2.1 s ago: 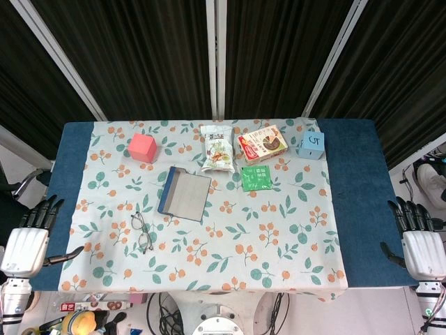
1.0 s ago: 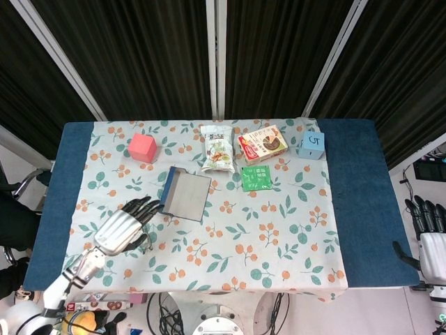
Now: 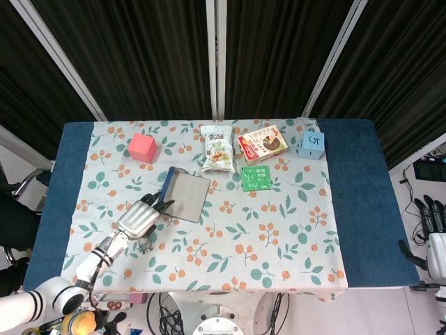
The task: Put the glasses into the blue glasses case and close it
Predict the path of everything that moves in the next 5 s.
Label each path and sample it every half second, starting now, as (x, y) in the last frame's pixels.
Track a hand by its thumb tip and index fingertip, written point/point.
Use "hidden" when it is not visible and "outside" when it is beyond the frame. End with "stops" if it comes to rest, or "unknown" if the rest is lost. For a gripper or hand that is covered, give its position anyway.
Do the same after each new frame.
blue glasses case: (183, 195) (167, 198) (151, 195) (148, 193) stops
left robot hand: (155, 226)/(163, 212) (136, 219)/(142, 204) (123, 204)/(129, 189) (123, 202)/(128, 187) (121, 228)/(132, 200) (125, 243)/(140, 218) (131, 240)/(142, 222) (135, 234)/(141, 223) (136, 230)/(140, 225) (136, 229)/(139, 224) (137, 224)/(139, 219)
right robot hand: (401, 241)/(415, 199) (395, 241)/(408, 200) stops

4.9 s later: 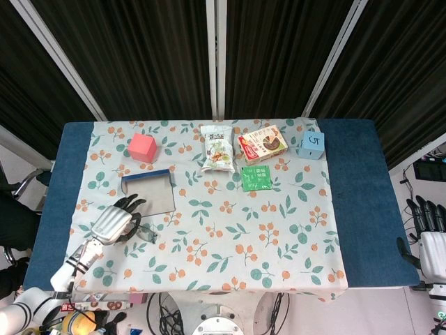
blue glasses case: (148, 193) (148, 193) (148, 193) (148, 193) (148, 193) (148, 193) (148, 193) (148, 193) (148, 193) (147, 191) (146, 184)
thin-framed glasses: (139, 230) (146, 212) (149, 196) (150, 186) (149, 185) (149, 185) (149, 185) (149, 185) (149, 185) (148, 183) (147, 181)
left robot hand: (137, 227)/(139, 222) (140, 213)/(142, 207) (145, 198)/(145, 192) (146, 188)/(145, 183) (145, 187)/(144, 182) (144, 187)/(144, 180) (148, 192)/(146, 175) (153, 212)/(152, 188) (153, 220)/(151, 197) (148, 214)/(149, 196) (144, 202)/(146, 190)
right robot hand: (399, 237)/(408, 200) (397, 237)/(406, 198) (406, 237)/(419, 199) (410, 238)/(423, 199) stops

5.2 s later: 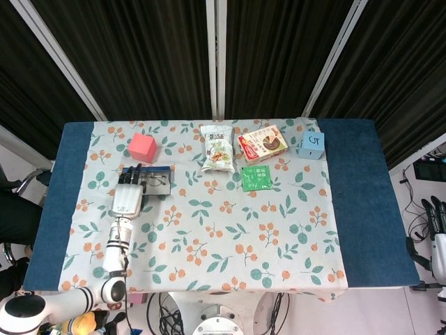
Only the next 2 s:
blue glasses case: (146, 181) (146, 193) (129, 219) (135, 212) (134, 208)
thin-framed glasses: (147, 180) (147, 194) (129, 221) hidden hidden
left robot hand: (143, 197)/(144, 187) (136, 205)/(138, 195) (117, 221)/(118, 211) (126, 211)/(130, 198) (128, 209)/(130, 193)

